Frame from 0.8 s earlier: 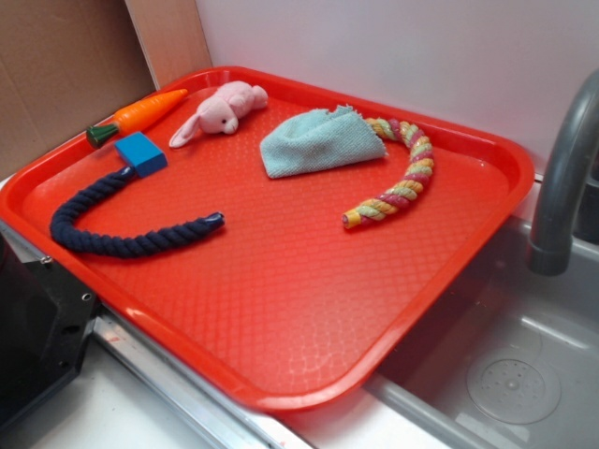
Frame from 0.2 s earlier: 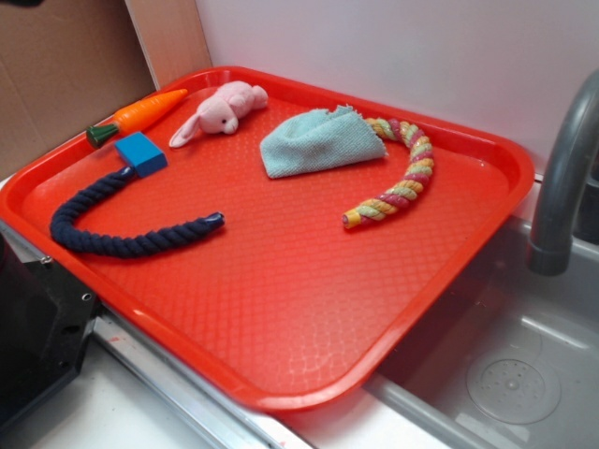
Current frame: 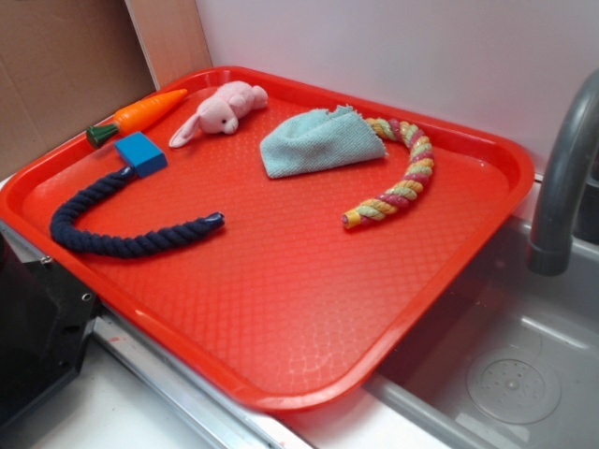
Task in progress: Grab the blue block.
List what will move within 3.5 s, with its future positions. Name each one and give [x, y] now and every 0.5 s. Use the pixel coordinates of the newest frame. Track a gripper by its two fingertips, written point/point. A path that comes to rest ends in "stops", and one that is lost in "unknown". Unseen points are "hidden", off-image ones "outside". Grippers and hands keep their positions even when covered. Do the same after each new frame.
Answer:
blue block: [140, 154] [140, 154] [140, 154] [140, 154] [140, 155] [139, 154] [139, 147] [139, 85]
robot's right gripper: outside [41, 62]/[115, 30] [96, 117]/[161, 86] [116, 146]/[174, 118] [112, 167]/[167, 141] [122, 165]/[162, 146] [128, 145]/[174, 132] [156, 76]/[204, 79]

